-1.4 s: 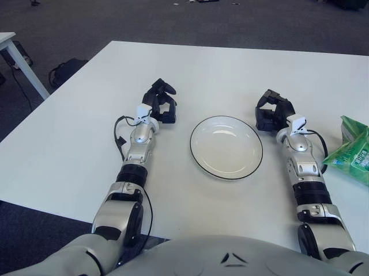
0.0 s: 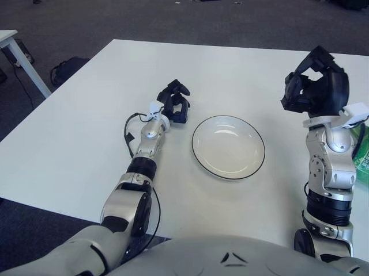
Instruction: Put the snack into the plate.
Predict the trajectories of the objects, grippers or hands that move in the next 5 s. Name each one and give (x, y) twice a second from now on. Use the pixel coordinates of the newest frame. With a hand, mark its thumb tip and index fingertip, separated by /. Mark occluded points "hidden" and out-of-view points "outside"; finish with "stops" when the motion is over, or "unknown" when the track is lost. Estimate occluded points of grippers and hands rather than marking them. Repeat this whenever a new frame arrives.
green bag of chips: (368, 152) (368, 152) (366, 152) (367, 152) (365, 151) (364, 151) (361, 151) (357, 152) (345, 145) (332, 137) (322, 129)
left robot hand: (178, 97)/(189, 94) (183, 97)/(194, 95) (185, 97)/(196, 95) (187, 97)/(198, 95) (185, 97)/(196, 95) (184, 97)/(195, 95) stops
right robot hand: (293, 75)/(291, 78) (315, 75)/(313, 76) (368, 59)/(368, 56) outside outside outside outside outside outside (359, 95)/(362, 97) (346, 88)/(348, 90)

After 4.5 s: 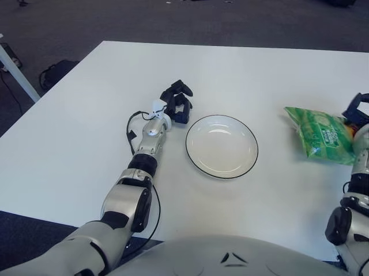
green bag of chips: (332, 137) (322, 129) (312, 122) (303, 114) (291, 112) (281, 110) (275, 109) (272, 109) stops
right robot hand: (359, 95)/(362, 97) (346, 88)/(348, 90) (333, 80)/(335, 83) (321, 73)/(322, 76) (306, 71)/(307, 74) (293, 69)/(294, 72) (286, 68)/(287, 71) (289, 58)/(290, 60) (309, 35)/(310, 35) (319, 27)/(321, 24) (311, 41)/(315, 39)

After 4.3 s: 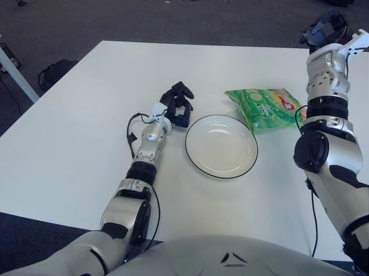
left robot hand: (182, 99)/(193, 98) (181, 99)/(193, 98) (181, 99)/(193, 98) (181, 99)/(193, 98) (181, 99)/(193, 98) (181, 99)/(193, 98) (181, 99)/(193, 98) (181, 99)/(192, 98) (179, 98)/(190, 96) (177, 97)/(188, 94) (174, 95)/(184, 92)
right robot hand: (322, 21)/(323, 18) (314, 35)/(317, 33) (306, 50)/(312, 47) (299, 66)/(304, 61) (292, 88)/(290, 70) (284, 110)/(276, 80) (283, 116)/(266, 79) (276, 120)/(257, 83) (273, 119)/(258, 88) (271, 115)/(261, 88) (268, 110)/(263, 86)

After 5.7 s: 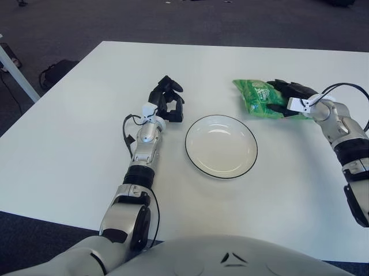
green bag of chips: (274, 100) (277, 97) (278, 96) (272, 89) (259, 90) (246, 90) (233, 90) (228, 107) (222, 123) (219, 133) (219, 135)
right robot hand: (267, 106)/(267, 83) (271, 102)/(278, 80) (276, 100)/(281, 78) (268, 94)/(275, 70) (258, 95)/(260, 68) (249, 96)/(245, 67) (239, 97)/(229, 66) (236, 111)/(222, 83) (234, 125)/(214, 101) (233, 136)/(210, 112) (239, 143)/(208, 115)

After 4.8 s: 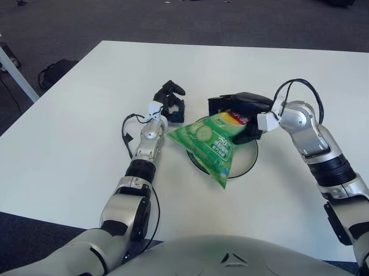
right robot hand: (233, 141)/(210, 115) (246, 143)/(207, 111) (254, 130)/(209, 90) (280, 109)/(229, 65) (287, 101)/(255, 57) (288, 80)/(281, 49) (302, 66)/(301, 55) (316, 76)/(312, 75) (313, 96)/(305, 95) (304, 98)/(300, 99) (299, 100)/(296, 101)

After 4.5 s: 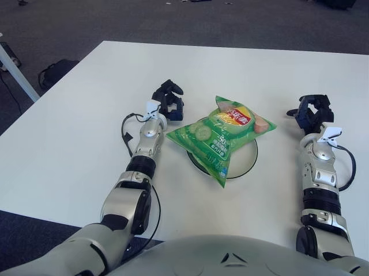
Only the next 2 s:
right robot hand: (304, 98)/(300, 99) (299, 100)/(296, 101) (294, 101)/(292, 102) stops

